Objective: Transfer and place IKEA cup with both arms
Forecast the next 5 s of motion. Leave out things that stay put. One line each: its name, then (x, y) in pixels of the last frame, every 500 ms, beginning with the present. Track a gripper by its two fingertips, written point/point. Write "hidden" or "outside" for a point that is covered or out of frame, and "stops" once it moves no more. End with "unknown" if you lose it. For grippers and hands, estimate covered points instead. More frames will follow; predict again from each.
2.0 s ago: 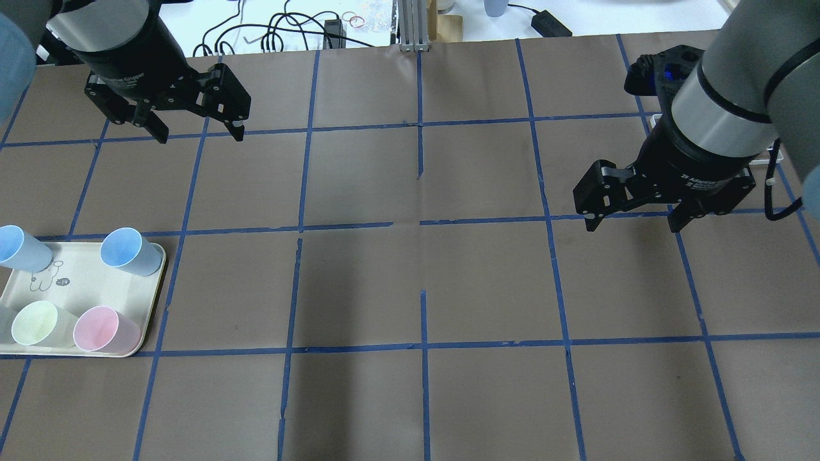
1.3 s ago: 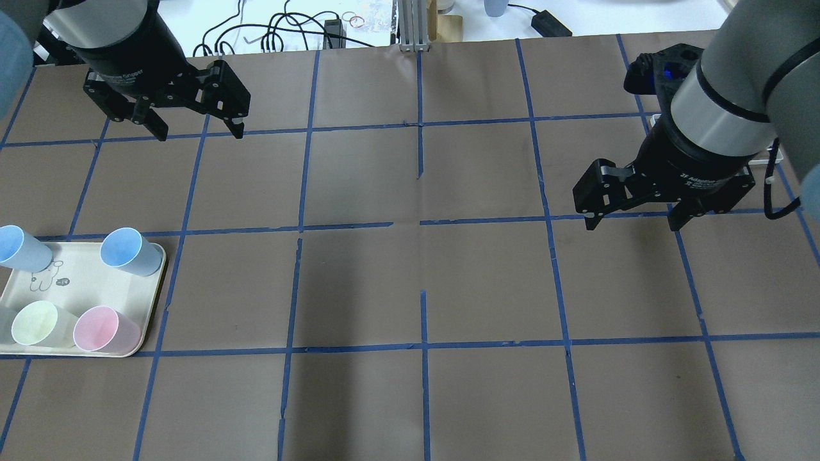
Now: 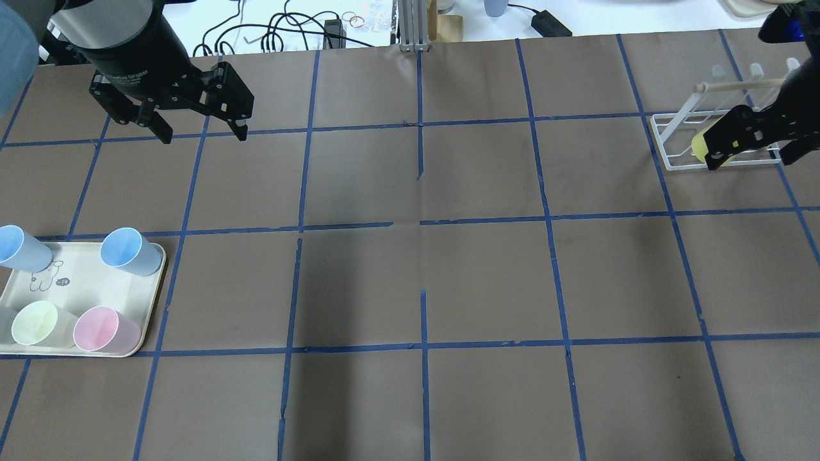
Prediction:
yellow cup: (723, 141) (723, 141) (723, 141) (723, 141) (722, 142) (721, 143) (720, 143) (722, 142) (741, 128) (760, 108) (647, 119)
robot's left gripper: (174, 139)/(242, 135) (177, 139)/(244, 136) (176, 138)/(243, 136) (176, 137)/(244, 134) (176, 137)/(244, 134) (176, 137)/(244, 134) (176, 137)/(244, 134) (176, 136)/(243, 133) (176, 136)/(243, 133) (187, 129)/(253, 122) (200, 123)/(260, 105)
robot's right gripper: (717, 160)/(785, 155) (745, 135)/(806, 124) (731, 122)/(785, 110) (717, 125)/(767, 114) (710, 132)/(758, 122) (707, 136)/(754, 126) (708, 137)/(750, 128) (715, 135)/(748, 128) (734, 119)/(769, 111) (760, 99)/(800, 88) (673, 100)/(715, 93)

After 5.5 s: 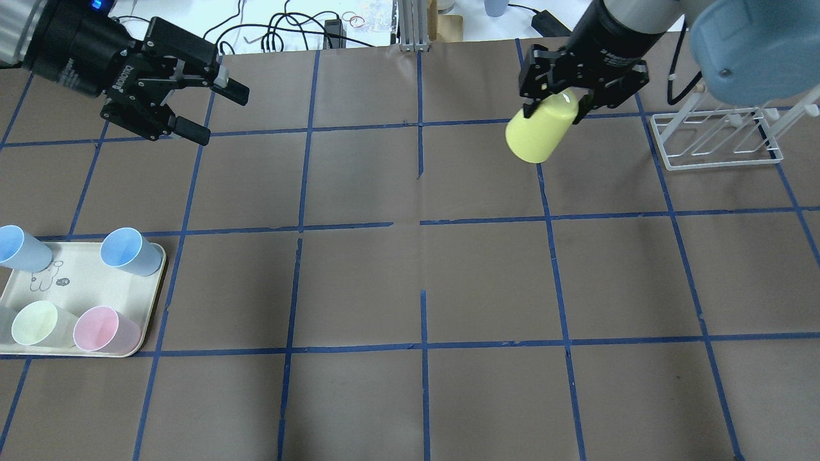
yellow cup: (541, 128) (413, 102) (363, 91) (363, 94) (356, 97) (346, 100) (345, 99) (345, 99) (343, 87) (326, 112) (294, 141)
robot's left gripper: (213, 139)/(248, 102) (252, 164)/(262, 119) (284, 167)/(277, 115) (307, 164)/(297, 109) (335, 168)/(328, 114) (341, 159)/(332, 105) (344, 146)/(338, 109) (344, 128)/(343, 123) (340, 117)/(339, 112) (336, 119)/(336, 117) (286, 171)/(286, 169)
robot's right gripper: (527, 113)/(570, 119) (406, 80)/(441, 113) (367, 60)/(385, 112) (374, 66)/(385, 118) (366, 69)/(377, 121) (355, 69)/(365, 122) (356, 70)/(366, 124) (356, 70)/(365, 124) (362, 58)/(374, 126) (411, 19)/(417, 99) (495, 32)/(505, 103)

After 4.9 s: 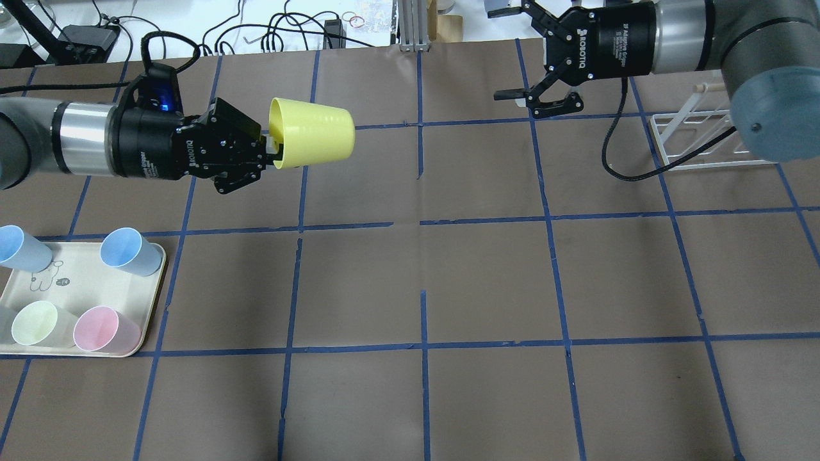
yellow cup: (311, 133) (231, 169) (150, 205) (74, 218) (45, 225) (54, 234) (66, 240) (70, 244) (72, 246) stops
robot's left gripper: (302, 157)/(302, 155) (213, 213)/(214, 212) (105, 224)/(106, 224) (36, 218)/(37, 218) (20, 227)/(21, 227) (40, 234)/(41, 235) (52, 240)/(53, 240) (57, 244)/(58, 244) (59, 246)/(60, 246) (58, 246)/(64, 247) (39, 237)/(66, 240)
robot's right gripper: (487, 18)/(492, 92) (523, 82)/(552, 141) (552, 133)/(602, 175) (576, 170)/(644, 190) (583, 181)/(654, 187) (586, 186)/(658, 192) (589, 185)/(662, 191) (589, 185)/(662, 191) (590, 189)/(663, 194) (591, 197)/(664, 202) (590, 195)/(664, 201)

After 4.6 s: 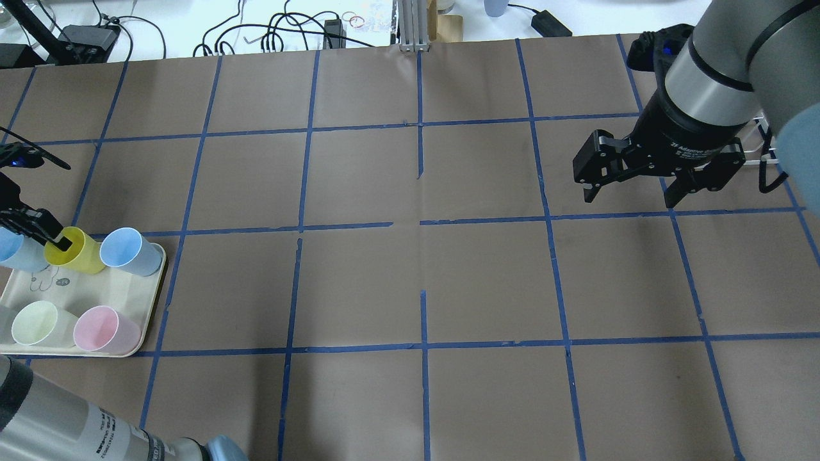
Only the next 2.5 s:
robot's left gripper: (55, 245)/(67, 247) (36, 231)/(64, 235) (46, 175)/(84, 178) (139, 121)/(196, 121) (153, 138)/(221, 135) (176, 151)/(247, 148)

